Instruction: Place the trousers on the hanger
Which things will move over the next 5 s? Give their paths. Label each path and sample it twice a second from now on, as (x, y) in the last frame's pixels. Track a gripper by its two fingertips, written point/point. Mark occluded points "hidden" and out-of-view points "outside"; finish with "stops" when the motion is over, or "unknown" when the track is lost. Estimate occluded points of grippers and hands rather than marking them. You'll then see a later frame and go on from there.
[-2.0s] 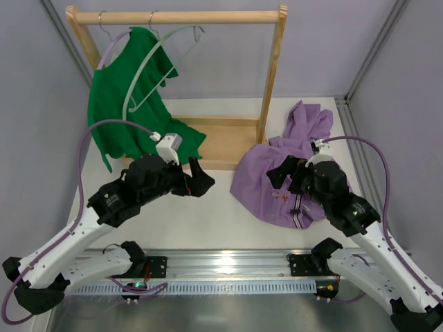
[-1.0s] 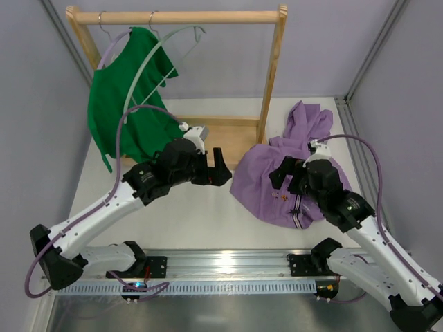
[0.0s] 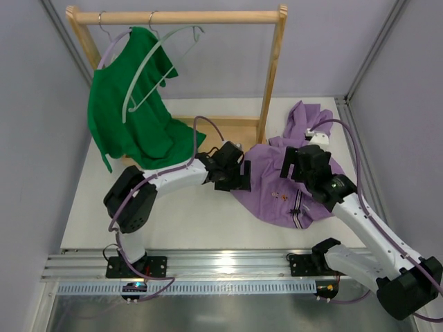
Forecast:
purple trousers: (289, 173) (289, 173) (289, 173) (281, 176) (271, 179) (271, 179) (271, 179) (271, 179) (270, 180) stops
robot's left gripper: (231, 190)/(251, 190) (234, 190)/(253, 188) (240, 197)/(244, 196) (224, 179)/(224, 179) (191, 182)/(207, 180) (214, 189)/(233, 193) (232, 202)/(250, 210) (235, 211)/(253, 220) (235, 216)/(248, 221) (231, 213)/(231, 213) (209, 211)/(210, 211)
robot's right gripper: (285, 166)/(309, 169) (282, 172)/(302, 175) (283, 176)/(300, 179) (279, 172)/(279, 172) (271, 174)/(271, 174) (271, 174)/(271, 174) (277, 178)/(289, 181) (291, 190)/(303, 196) (288, 189)/(301, 197) (283, 190)/(295, 197) (278, 192)/(290, 197)

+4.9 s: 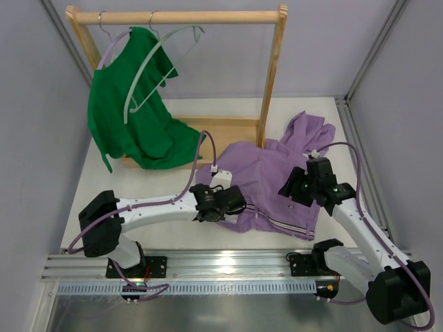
purple trousers: (269, 183) (267, 184) (266, 186) (265, 186) (264, 186) (263, 186) (264, 185) (266, 186) (267, 193) (264, 199) (262, 203)
robot's left gripper: (213, 211)/(213, 211) (195, 214)/(197, 214) (186, 218)/(208, 215) (193, 223)/(210, 216) (200, 222)/(200, 222) (200, 218)/(200, 218) (199, 211)/(200, 211) (198, 200)/(198, 200) (187, 193)/(188, 193) (174, 190)/(175, 190) (183, 191)/(183, 191)
robot's right gripper: (280, 192)/(292, 198) (267, 198)/(279, 200) (265, 194)/(278, 197) (263, 191)/(277, 192) (258, 154)/(278, 155) (294, 129)/(311, 136) (300, 131)/(307, 134) (331, 128)/(331, 128) (352, 169)/(352, 169) (383, 173)/(387, 178) (311, 122)/(326, 130)

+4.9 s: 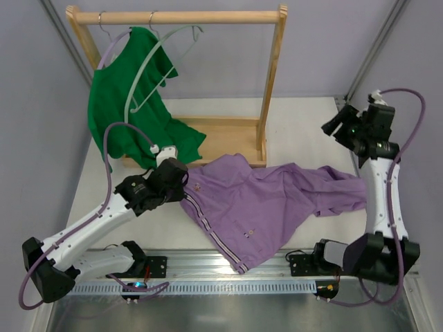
purple trousers: (262, 203) (262, 203) (263, 204) (263, 204) (263, 204) (263, 204) (263, 204) (262, 197) (257, 194) (250, 197) (249, 199)
robot's left gripper: (181, 191)/(182, 191) (187, 191)/(187, 191) (187, 191)/(188, 191) (192, 191)/(192, 191) (194, 197)/(195, 197) (194, 196)/(194, 196) (194, 196)/(195, 196) (191, 193)/(191, 193) (172, 182)/(173, 182) (163, 181)/(164, 181) (167, 182)/(168, 182)
robot's right gripper: (323, 127)/(337, 137) (284, 161)/(298, 165) (286, 172)/(286, 172) (268, 195)/(282, 198) (286, 167)/(297, 174) (287, 163)/(299, 171) (288, 166)/(299, 173) (307, 153)/(307, 153) (355, 141)/(355, 141) (319, 173)/(321, 174) (313, 148)/(325, 158)

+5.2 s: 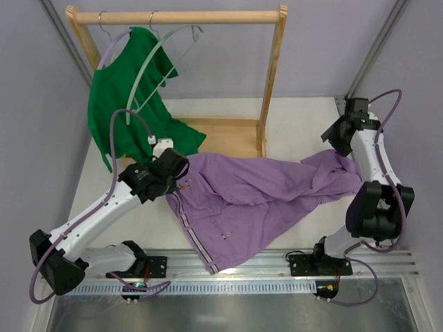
purple trousers: (249, 199) (250, 199) (251, 199) (251, 199) (251, 199) (251, 199) (251, 198) (245, 196) (235, 193) stops
robot's left gripper: (167, 184)/(167, 184) (173, 187)/(173, 187) (174, 187)/(175, 187) (173, 185)/(173, 185) (173, 185)/(174, 185) (175, 185)/(175, 185) (173, 185)/(173, 185) (151, 172)/(152, 172) (134, 173)/(135, 173) (139, 173)/(139, 172) (145, 174)/(146, 173)
robot's right gripper: (325, 142)/(336, 152) (333, 149)/(341, 159) (334, 148)/(341, 157) (346, 144)/(346, 144) (340, 141)/(347, 150) (334, 146)/(340, 156) (343, 155)/(343, 155) (378, 131)/(378, 131) (394, 150)/(394, 150) (379, 164)/(384, 179) (310, 148)/(323, 158)

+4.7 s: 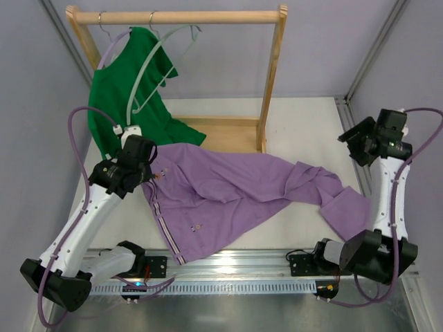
robot's left gripper: (142, 172)/(143, 172) (147, 173)/(148, 173) (147, 174)/(148, 173) (148, 175)/(149, 175) (144, 176)/(144, 176) (143, 177)/(143, 177) (145, 177)/(145, 177) (143, 177)/(143, 177) (139, 177)/(140, 177) (142, 176)/(142, 175) (131, 169)/(131, 169)
robot's right gripper: (341, 140)/(351, 155) (297, 154)/(311, 163) (297, 159)/(308, 165) (305, 164)/(305, 164) (336, 127)/(336, 127) (325, 150)/(339, 161) (321, 145)/(335, 153) (333, 117)/(333, 117) (347, 174)/(353, 181) (345, 142)/(355, 154) (333, 151)/(344, 160)

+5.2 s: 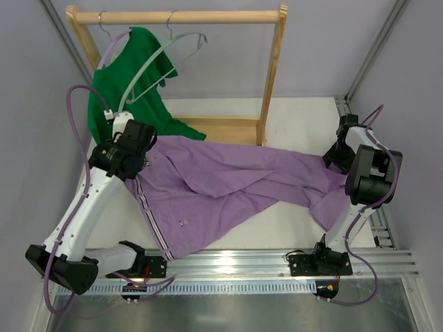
light green hanger: (161, 66) (172, 66) (178, 66) (180, 66) (178, 66) (178, 67) (177, 69) (176, 70) (185, 70) (188, 70) (195, 68)
robot's left gripper: (123, 161)/(123, 161) (123, 165)/(124, 165) (125, 168)/(126, 167) (126, 172)/(126, 171) (125, 174)/(125, 174) (119, 174)/(119, 173) (120, 174)/(121, 174) (122, 176)/(122, 176) (115, 178)/(115, 178) stops
robot's right gripper: (329, 168)/(341, 176) (342, 150)/(354, 159) (335, 158)/(345, 167) (339, 159)/(339, 159) (345, 146)/(348, 148) (341, 160)/(350, 168) (345, 162)/(346, 162) (350, 151)/(350, 151) (340, 153)/(350, 162) (341, 154)/(350, 162) (343, 158)/(346, 159)

